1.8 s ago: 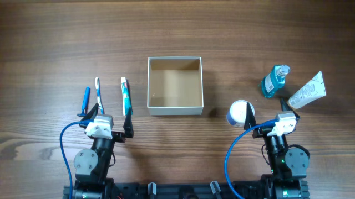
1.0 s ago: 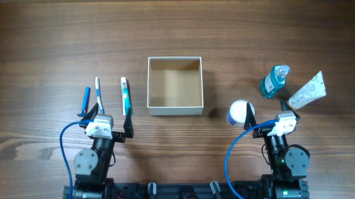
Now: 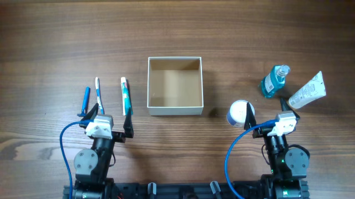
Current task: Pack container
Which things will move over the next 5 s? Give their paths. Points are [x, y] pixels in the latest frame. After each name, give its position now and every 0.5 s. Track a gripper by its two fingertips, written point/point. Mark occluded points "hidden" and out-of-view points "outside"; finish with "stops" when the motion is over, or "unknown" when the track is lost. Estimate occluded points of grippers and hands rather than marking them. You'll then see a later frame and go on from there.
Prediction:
round white-lidded jar: [240, 113] [240, 113] [240, 113] [240, 113] [240, 113] [241, 113] [242, 106] [243, 94] hidden hidden hidden
robot's left gripper: [99, 104]/[129, 109] [99, 109]/[126, 107] [95, 110]/[125, 103] [97, 110]/[126, 102] [97, 107]/[126, 100] [97, 107]/[126, 100] [97, 107]/[126, 100] [95, 109]/[125, 101] [77, 120]/[104, 105] stops
robot's right gripper: [249, 104]/[280, 100] [249, 103]/[279, 98] [247, 99]/[276, 100] [234, 98]/[262, 102] [229, 109]/[255, 113] [231, 111]/[253, 115] [232, 112]/[253, 115] [209, 59]/[234, 56] [157, 74]/[178, 65] [152, 74]/[171, 66] [157, 80]/[176, 71]

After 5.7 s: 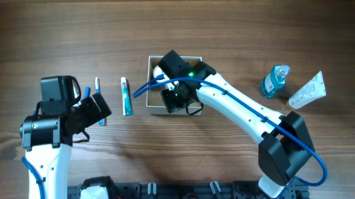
white open cardboard box: [174, 85] [174, 87] [177, 98] stops
round white-lidded jar: [163, 76] [163, 77] [165, 88] [162, 89] [160, 90] stops
teal mouthwash bottle: [275, 81] [275, 81] [275, 81] [275, 81] [275, 81] [275, 81] [275, 81] [275, 82] [266, 76] [233, 72] [187, 84]
robot's right gripper: [171, 107]/[171, 107] [168, 104]/[169, 104] [182, 119]/[182, 119] [181, 102]/[181, 101] [173, 95]/[174, 95] [260, 42]/[291, 47] [267, 72]/[295, 73] [270, 77]/[285, 77] [274, 78]/[284, 78] [211, 72]/[222, 70] [174, 79]/[183, 77]

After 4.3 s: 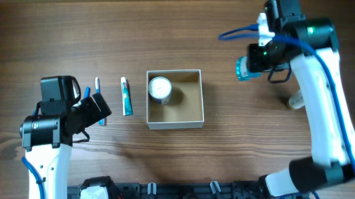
teal mouthwash bottle: [252, 67] [206, 79] [178, 86] stops
large white lotion tube: [309, 92] [309, 92] [309, 92] [309, 92] [309, 92] [306, 93] [280, 76] [225, 70] [192, 77] [190, 76] [190, 75]
robot's right gripper: [249, 64]/[260, 64] [178, 81]/[188, 79] [174, 82]/[183, 81] [167, 76]/[193, 69] [313, 59]/[347, 76] [301, 87]/[315, 92] [301, 86]/[302, 86] [209, 66]/[212, 66] [194, 70]/[196, 70] [186, 70]/[202, 69] [239, 25]/[274, 31]

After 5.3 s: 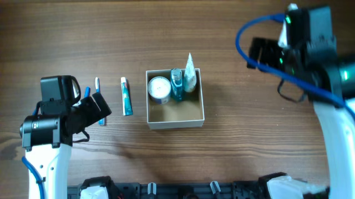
small toothpaste tube: [126, 97] [126, 97] [126, 97] [126, 97] hidden hidden hidden hidden [183, 115] stops
robot's left gripper: [76, 120]/[104, 105] [85, 105]/[113, 93] [111, 94]/[135, 86] [109, 95]/[133, 89] [117, 97]/[126, 94] [117, 83]/[117, 83] [179, 99]/[179, 99] [182, 99]/[182, 100] [179, 96]/[185, 107] [91, 74]/[116, 77] [99, 94]/[118, 91]
robot's right gripper: [251, 49]/[288, 54] [240, 112]/[266, 119] [239, 111]/[266, 118] [239, 111]/[266, 118] [239, 112]/[266, 118] [239, 111]/[266, 118] [239, 111]/[266, 117] [270, 111]/[293, 127] stops

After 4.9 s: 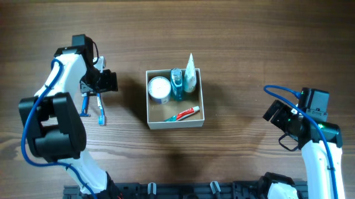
blue and white toothbrush: [99, 101] [99, 103] [104, 103] [133, 87] hidden hidden [173, 108] stops
blue disposable razor: [85, 102] [85, 102] [85, 102] hidden [85, 102] [85, 102] [85, 102] [87, 100] [92, 95] hidden [172, 105]
robot's left gripper: [97, 94]/[117, 90] [99, 100]/[117, 97] [106, 103]/[106, 103] [136, 79]/[137, 79] [181, 108]/[181, 108] [177, 108]/[178, 112] [86, 71]/[119, 79] [77, 104]/[97, 98] [93, 101]/[93, 101] [140, 72]/[140, 72] [179, 102]/[180, 103]
robot's right gripper: [269, 111]/[293, 127] [269, 111]/[293, 127] [269, 111]/[293, 127] [270, 111]/[293, 127] [278, 111]/[299, 130] stops

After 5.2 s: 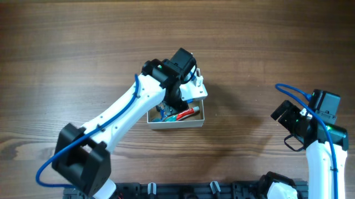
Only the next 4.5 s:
robot's left gripper: [179, 106]/[179, 107] [176, 103]/[180, 115] [119, 67]/[148, 79] [82, 69]/[111, 60] [84, 116]/[114, 110] [85, 121]/[115, 114] [85, 121]/[115, 114] [85, 121]/[115, 114] [86, 126]/[115, 119] [96, 104]/[126, 108]
robot's right gripper: [278, 111]/[299, 130] [278, 111]/[299, 130] [276, 74]/[304, 85] [263, 72]/[294, 74] [265, 107]/[295, 112] [266, 107]/[296, 112] [267, 97]/[303, 94] [255, 102]/[286, 100] stops

